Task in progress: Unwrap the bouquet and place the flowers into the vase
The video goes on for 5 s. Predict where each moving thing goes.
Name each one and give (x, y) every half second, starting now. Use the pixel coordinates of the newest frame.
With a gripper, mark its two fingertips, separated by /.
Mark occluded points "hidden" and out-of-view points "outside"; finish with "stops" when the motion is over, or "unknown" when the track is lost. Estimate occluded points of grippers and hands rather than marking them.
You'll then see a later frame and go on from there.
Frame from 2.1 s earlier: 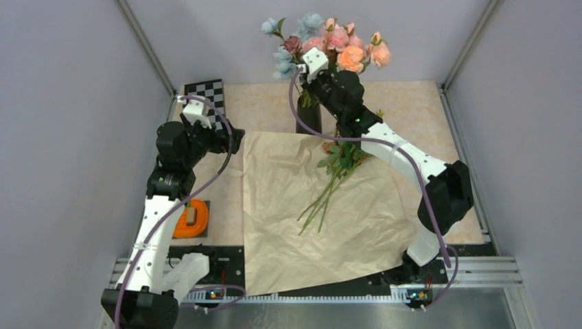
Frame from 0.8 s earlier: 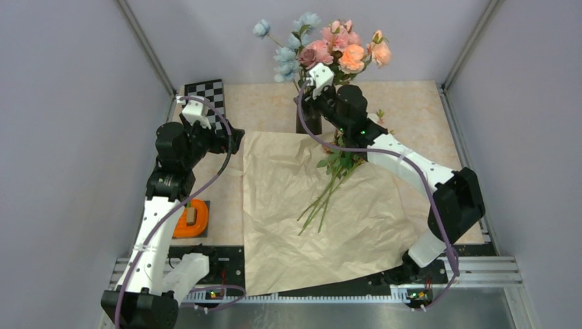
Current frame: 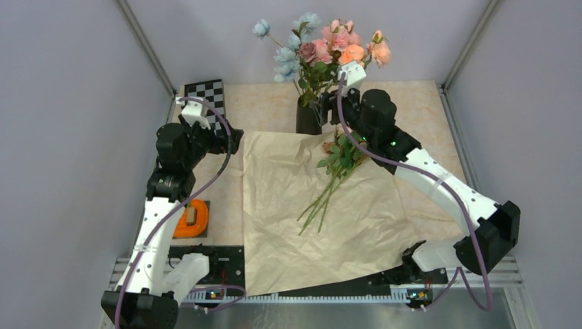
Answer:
peach rose stem with bud: (356, 165) (356, 165) (356, 165) (356, 165) (356, 165) (365, 163) (381, 160) (397, 156) (415, 130) (383, 97) (322, 89)
robot's left gripper: (215, 127)/(241, 130) (211, 128)/(237, 129) (214, 128)/(241, 130) (215, 128)/(242, 130) (216, 128)/(242, 130) (216, 128)/(242, 130) (216, 128)/(242, 130) (217, 129)/(244, 131) (238, 133)/(260, 135) (295, 129)/(307, 135) (309, 118)/(316, 129)
robot's right gripper: (311, 102)/(329, 93) (334, 132)/(351, 132) (351, 166)/(360, 172) (343, 170)/(350, 175) (338, 176)/(344, 181) (342, 173)/(347, 177) (347, 175)/(347, 176) (369, 171)/(369, 171) (393, 152)/(393, 153) (372, 118)/(372, 117) (311, 134)/(311, 134)

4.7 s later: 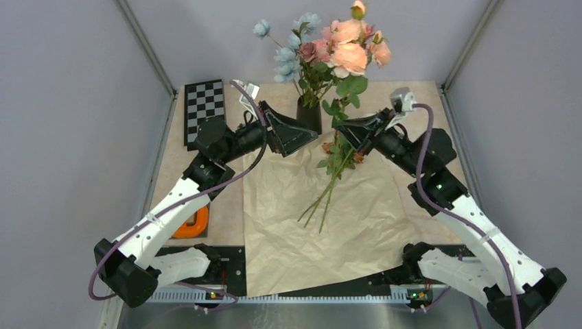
peach rose stem with bud: (346, 85) (301, 92) (297, 95) (285, 91) (256, 71) (239, 47) (249, 33) (256, 29) (263, 35) (272, 45) (280, 54)
robot's left gripper: (308, 123)/(316, 131) (311, 120)/(317, 127) (311, 123)/(312, 124) (308, 122)/(309, 123) (264, 84)/(267, 85) (258, 53)/(261, 54) (257, 26)/(260, 27) (268, 34)/(270, 35) (276, 43)/(278, 44) (283, 56)/(286, 57) (291, 67)/(293, 68)
robot's right gripper: (336, 122)/(336, 122) (302, 138)/(303, 138) (300, 141)/(300, 140) (300, 144)/(307, 134) (341, 129)/(358, 123) (377, 127)/(395, 128) (379, 129)/(398, 130) (379, 131)/(396, 133) (378, 132)/(395, 134) stops

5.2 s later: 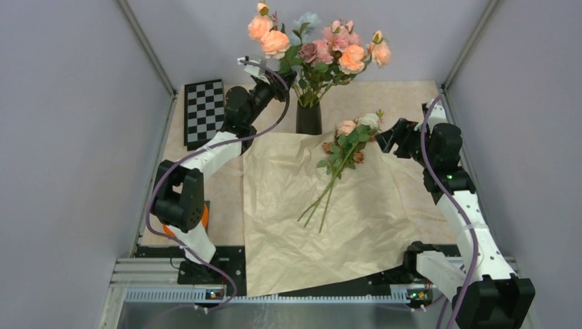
cream white rose stem: (347, 155) (347, 155) (347, 155) (347, 155) (347, 155) (347, 155) (347, 155) (347, 155) (347, 154) (355, 148) (375, 134)
robot's left gripper: (293, 71)/(296, 72) (293, 74)/(300, 77) (285, 79)/(303, 87) (271, 85)/(293, 92) (235, 117)/(259, 117) (214, 150)/(238, 148) (208, 149)/(234, 147) (208, 150)/(234, 148) (208, 150)/(234, 148) (208, 150)/(234, 148) (213, 149)/(238, 149)
robot's right gripper: (377, 135)/(393, 138) (377, 135)/(393, 138) (377, 136)/(393, 138) (378, 136)/(394, 138) (370, 152)/(381, 156) (347, 169)/(355, 175) (340, 165)/(346, 170) (339, 162)/(342, 164) (341, 163)/(341, 164) (347, 157)/(348, 158) (361, 151)/(362, 151)

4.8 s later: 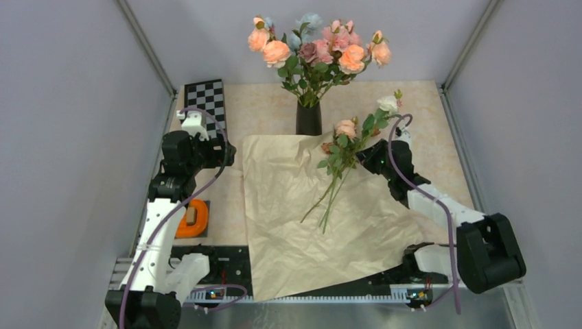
cream white rose stem: (366, 141) (392, 119) (331, 118) (286, 122) (274, 129) (273, 127) (267, 125) (263, 95) (260, 63) (258, 42) (259, 43)
robot's left gripper: (208, 150)/(235, 149) (230, 147)/(251, 145) (276, 136)/(290, 143) (291, 127)/(297, 138) (285, 130)/(287, 133) (286, 130)/(286, 131) (279, 128)/(280, 130) (267, 79)/(268, 80) (276, 45)/(278, 46) (275, 33)/(277, 35) (277, 35)/(279, 36)
robot's right gripper: (356, 154)/(357, 154) (371, 148)/(372, 148) (339, 141)/(340, 141) (291, 169)/(291, 168) (290, 170)/(290, 169) (290, 167)/(291, 164) (311, 144)/(323, 134) (359, 134)/(375, 137) (373, 137)/(388, 141) stops

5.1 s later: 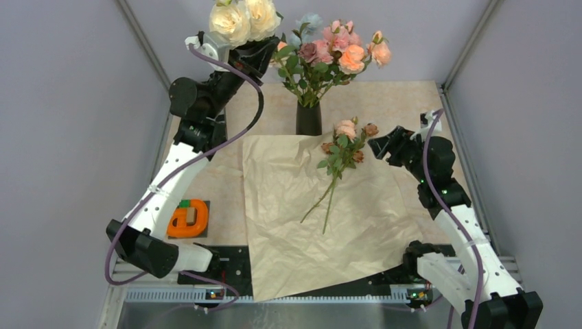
cream white rose stem: (259, 43) (258, 44) (257, 43) (258, 37) (264, 37) (271, 50) (274, 58) (277, 66) (279, 71) stops
robot's left gripper: (274, 35)/(276, 37) (273, 39)/(275, 40) (273, 37)/(275, 38) (271, 29)/(273, 30) (279, 36)/(280, 37) (284, 56)/(285, 57) (285, 60)/(287, 61) (288, 67)/(289, 68) (287, 73)/(291, 75) (278, 73)/(296, 84) (272, 82)/(292, 94)

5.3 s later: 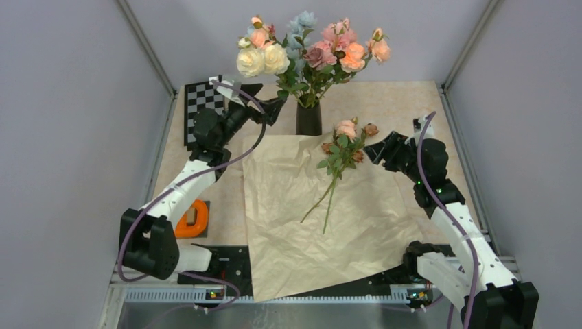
robot's left gripper: (263, 84)/(285, 96) (239, 112)/(263, 115) (228, 146)/(251, 145) (220, 144)/(245, 146) stops
robot's right gripper: (366, 147)/(379, 151) (365, 154)/(377, 158) (347, 178)/(359, 180) (332, 176)/(339, 177) (333, 176)/(338, 177) (334, 177)/(336, 177) (335, 176)/(336, 176) (336, 173)/(337, 173) (337, 180)/(338, 181) stops

